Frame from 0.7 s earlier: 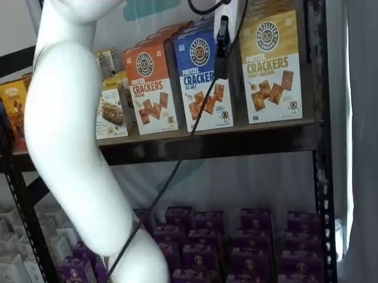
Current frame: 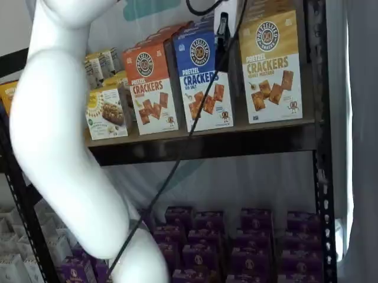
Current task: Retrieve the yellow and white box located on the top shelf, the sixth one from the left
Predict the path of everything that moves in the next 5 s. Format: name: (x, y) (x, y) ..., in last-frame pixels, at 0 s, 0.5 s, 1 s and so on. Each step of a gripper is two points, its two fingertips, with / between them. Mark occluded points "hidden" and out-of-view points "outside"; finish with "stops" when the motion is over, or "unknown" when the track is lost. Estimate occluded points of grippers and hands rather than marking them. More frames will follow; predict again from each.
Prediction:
gripper: (222, 68)/(229, 45) (224, 42)/(232, 7) (237, 42)/(241, 8) (246, 39)/(248, 10) (253, 36)/(254, 11) (256, 40)/(257, 18) (256, 44)/(257, 24) (255, 47)/(256, 29) stops

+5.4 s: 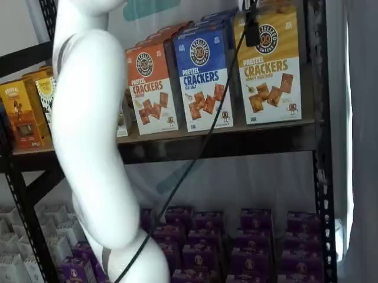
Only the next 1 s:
yellow and white pretzel crackers box: (270, 68) (265, 75) (262, 80)
gripper: (254, 42)/(255, 28) (250, 41)/(251, 28) (239, 53)/(241, 40)

